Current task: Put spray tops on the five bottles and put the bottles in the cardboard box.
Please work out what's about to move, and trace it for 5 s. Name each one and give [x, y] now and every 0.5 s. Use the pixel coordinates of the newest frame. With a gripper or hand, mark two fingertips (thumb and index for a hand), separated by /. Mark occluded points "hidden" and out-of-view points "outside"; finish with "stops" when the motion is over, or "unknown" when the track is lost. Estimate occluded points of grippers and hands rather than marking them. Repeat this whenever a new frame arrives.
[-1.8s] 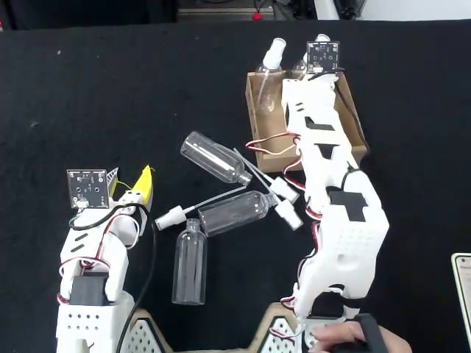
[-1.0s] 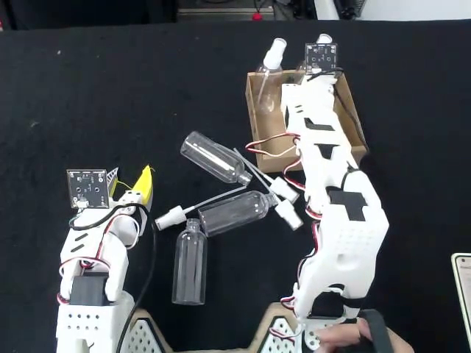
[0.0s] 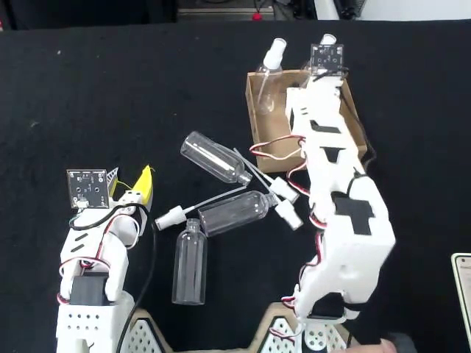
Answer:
clear bottle with white spray top: [314, 75] [314, 75] [314, 75] [314, 75] [314, 75] [314, 75] [311, 73] [308, 73] [305, 73] [300, 73] [298, 74]
right gripper: [300, 99]/[322, 99] [305, 102]/[327, 103] [337, 109]/[356, 114] [340, 111]/[358, 118] [336, 112]/[352, 120] [331, 112]/[345, 122] [322, 111]/[336, 121] [318, 110]/[332, 120] [314, 110]/[328, 119] [310, 110]/[324, 118] [311, 117]/[325, 125]
human hand: [333, 352]/[346, 352] outside outside outside outside [361, 317]/[358, 334] [343, 324]/[339, 341] [335, 327]/[333, 344] [328, 330]/[327, 347] [333, 337]/[331, 350] outside

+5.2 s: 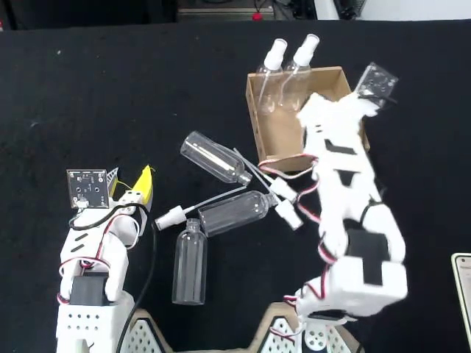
clear uncapped bottle: [190, 264] [190, 264] [190, 264] [190, 264] [190, 264] [190, 264] [190, 264] [190, 264] [190, 264] [189, 268] [186, 279]
left gripper: [118, 168]/[149, 165] [118, 168]/[149, 165] [118, 168]/[149, 165] [118, 168]/[149, 165] [118, 168]/[149, 165] [118, 168]/[149, 165] [118, 168]/[149, 165] [101, 169]/[131, 163] [73, 172]/[100, 159] [68, 174]/[95, 158] [69, 174]/[95, 158]
right gripper: [313, 121]/[327, 130] [280, 129]/[294, 133] [279, 130]/[294, 134] [278, 130]/[293, 135] [277, 124]/[295, 129] [275, 133]/[293, 136] [260, 164]/[280, 161] [230, 202]/[253, 192] [192, 245]/[217, 227] [179, 272]/[206, 251] [177, 280]/[202, 262]

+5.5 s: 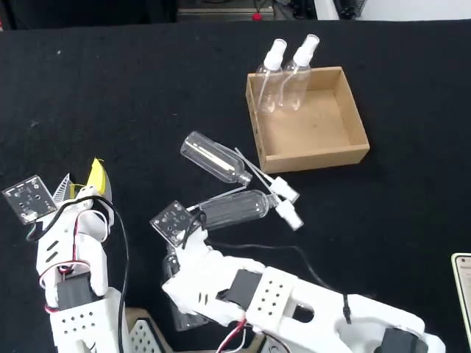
clear uncapped bottle: [183, 289] [224, 290] hidden hidden hidden hidden hidden hidden hidden hidden hidden
right gripper: [175, 288]/[199, 274] [210, 296]/[233, 279] [228, 289]/[246, 269] [247, 281]/[259, 258] [263, 269]/[273, 245] [270, 260]/[280, 236] [270, 256]/[280, 232] [269, 247]/[280, 223] [336, 201]/[359, 190] [393, 195]/[419, 194] [413, 200]/[438, 204]

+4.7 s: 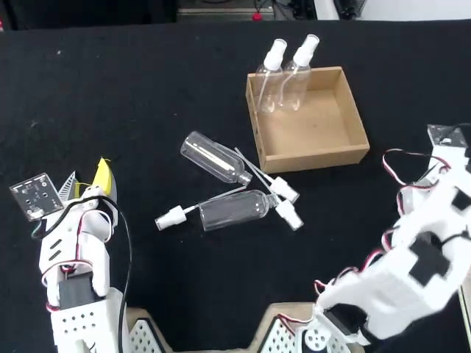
clear uncapped bottle: hidden hidden hidden hidden hidden hidden hidden hidden [411, 188] [407, 198] [409, 203]
left gripper: [75, 171]/[102, 157] [75, 171]/[102, 157] [75, 171]/[102, 157] [75, 171]/[102, 157] [75, 171]/[102, 157] [79, 170]/[106, 158] [84, 169]/[113, 158] stops
right gripper: [414, 197]/[439, 200] [412, 201]/[437, 206] [422, 188]/[446, 195] [436, 169]/[459, 178] [446, 157]/[468, 169] [438, 162]/[460, 174] [419, 175]/[442, 186] [404, 182]/[428, 194] [398, 188]/[421, 201] [393, 196]/[417, 210] [393, 198]/[418, 214]

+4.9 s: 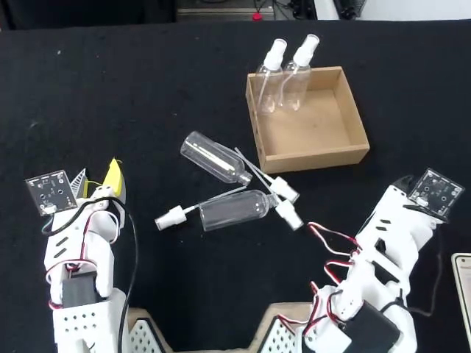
clear uncapped bottle: [406, 202] [419, 208] hidden hidden [422, 218] [422, 221] hidden hidden hidden hidden hidden
right gripper: [392, 199]/[415, 213] [397, 193]/[431, 218] [391, 199]/[435, 227] [389, 197]/[458, 223] [392, 197]/[465, 218] [387, 203]/[462, 224] [391, 204]/[466, 228] [398, 204]/[467, 229] [407, 204]/[467, 229] [400, 208]/[461, 230] [393, 208]/[457, 231]

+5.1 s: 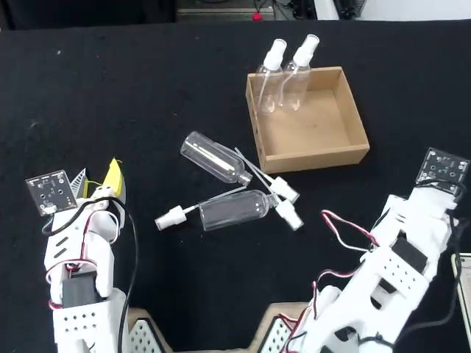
right gripper: [392, 208]/[456, 231] [386, 210]/[446, 235] [387, 207]/[439, 233] [392, 201]/[436, 225] [396, 194]/[434, 218] [397, 193]/[428, 213] [394, 200]/[419, 214] [398, 196]/[422, 209] stops

